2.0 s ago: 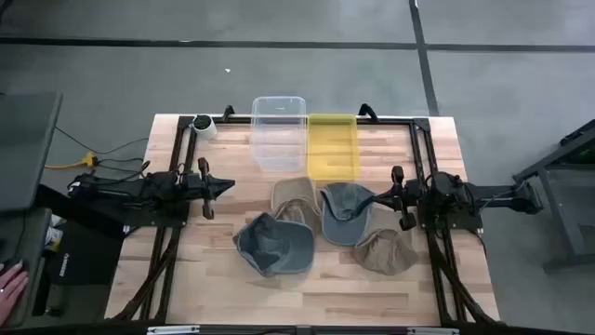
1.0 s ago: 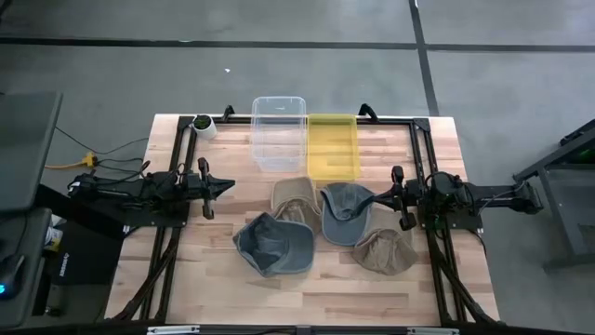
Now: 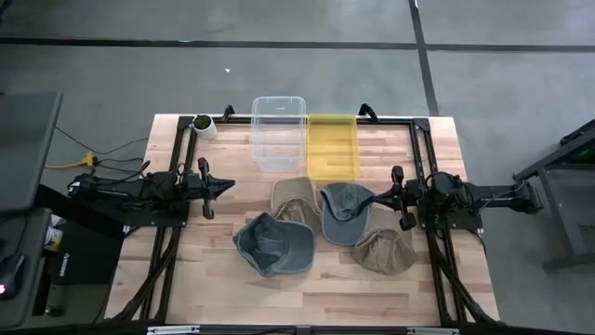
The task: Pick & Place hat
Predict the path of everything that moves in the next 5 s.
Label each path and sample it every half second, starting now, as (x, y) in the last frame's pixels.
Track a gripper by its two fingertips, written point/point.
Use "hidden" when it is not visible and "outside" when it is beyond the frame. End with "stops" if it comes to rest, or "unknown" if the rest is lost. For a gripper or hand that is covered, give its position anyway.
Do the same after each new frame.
robot's left gripper: (235, 183)/(235, 183) (235, 183)/(235, 183) (235, 183)/(235, 183) (235, 183)/(235, 183) (235, 184)/(235, 184) (234, 193)/(234, 193) (235, 185)/(235, 186) (235, 188)/(234, 189) (232, 203)/(235, 205) (235, 225)/(239, 228) (230, 224)/(236, 226)

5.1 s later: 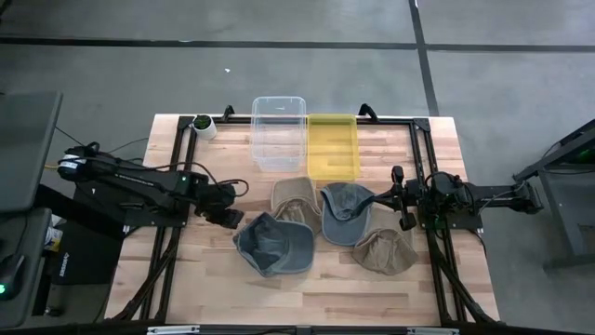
robot's left gripper: (229, 225)/(236, 228) (248, 232)/(255, 235) (267, 234)/(275, 237) (275, 229)/(283, 233) (284, 218)/(285, 228) (280, 220)/(273, 230) (285, 213)/(275, 227) (286, 217)/(276, 230) (287, 221)/(278, 233) (288, 223)/(281, 232) (288, 226)/(286, 229)

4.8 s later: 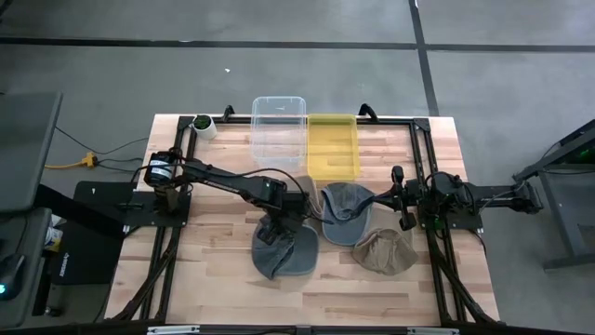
blue denim cap: (284, 248) (283, 250) (282, 252) (281, 251) (281, 246) (280, 241) (277, 239) (282, 235) (289, 225) (297, 209) (306, 187)
robot's left gripper: (289, 224)/(285, 230) (286, 228)/(286, 228) (282, 233)/(282, 233) (283, 235)/(283, 235) (280, 232)/(280, 232) (277, 225)/(277, 225) (277, 223)/(277, 223) (274, 220)/(274, 220) (272, 211)/(272, 211) (279, 199)/(279, 199) (288, 180)/(288, 180)
robot's right gripper: (372, 200)/(372, 200) (372, 200)/(372, 200) (372, 200)/(372, 200) (372, 200)/(372, 200) (372, 200)/(372, 200) (372, 200)/(372, 200) (372, 200)/(372, 200) (374, 199)/(373, 199) (374, 196)/(374, 195) (364, 192)/(364, 192) (348, 192)/(348, 191)

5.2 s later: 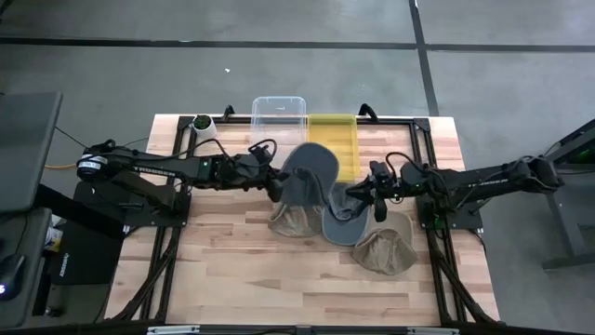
blue denim cap: (309, 177) (311, 164) (312, 153) (313, 147) (312, 138) (308, 128) (286, 115) (276, 113) (277, 119) (280, 129) (281, 133)
robot's left gripper: (289, 173)/(289, 173) (292, 164)/(292, 164) (292, 155)/(292, 155) (294, 153)/(294, 153) (294, 153)/(294, 153) (289, 133)/(289, 133) (269, 116)/(269, 116) (260, 108)/(260, 108) (262, 115)/(265, 116) (253, 113)/(263, 115) (244, 107)/(254, 111)
robot's right gripper: (345, 193)/(345, 192) (342, 187)/(342, 178) (336, 184)/(337, 172) (322, 178)/(325, 164) (318, 166)/(323, 155) (317, 142)/(322, 134) (289, 128)/(294, 121) (282, 122)/(289, 119) (288, 123)/(296, 119) (298, 120)/(307, 115) (318, 123)/(326, 117)

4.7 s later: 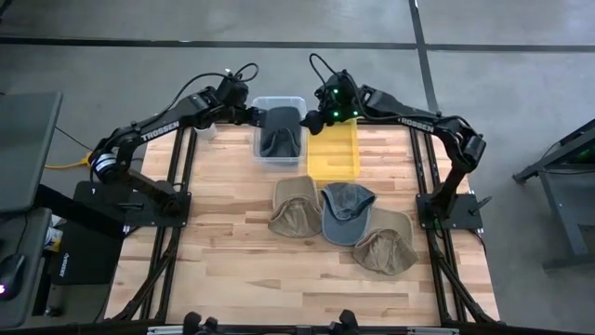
robot's left gripper: (250, 112)/(260, 115) (239, 108)/(249, 114) (230, 145)/(238, 151) (240, 169)/(247, 175) (246, 175)/(254, 182) (270, 187)/(278, 193) (293, 199)/(300, 204) (290, 203)/(296, 209) (279, 200)/(285, 207) (273, 202)/(279, 209) (261, 196)/(267, 204)
robot's right gripper: (301, 123)/(309, 118) (338, 130)/(345, 122) (387, 139)/(396, 129) (412, 149)/(424, 143) (401, 179)/(411, 175) (394, 187)/(403, 183) (392, 199)/(396, 190) (380, 196)/(390, 192) (366, 194)/(378, 195) (368, 193)/(381, 197) (358, 201)/(370, 205)

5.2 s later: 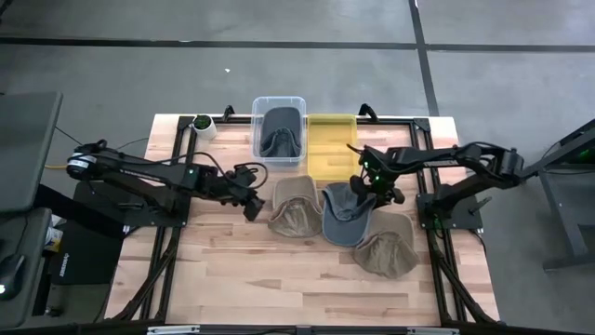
robot's left gripper: (258, 193)/(264, 201) (258, 193)/(264, 201) (257, 192)/(264, 201) (257, 192)/(263, 201) (256, 190)/(262, 199) (260, 190)/(266, 198) (264, 188)/(270, 195) (270, 189)/(275, 196) stops
robot's right gripper: (357, 206)/(370, 209) (357, 207)/(368, 209) (361, 210)/(363, 211) (360, 212)/(360, 212) (360, 206)/(360, 206) (364, 209)/(365, 209) (363, 207)/(363, 207) (369, 200)/(369, 200) (361, 193)/(361, 193) (356, 189)/(356, 189) (353, 195)/(353, 195)

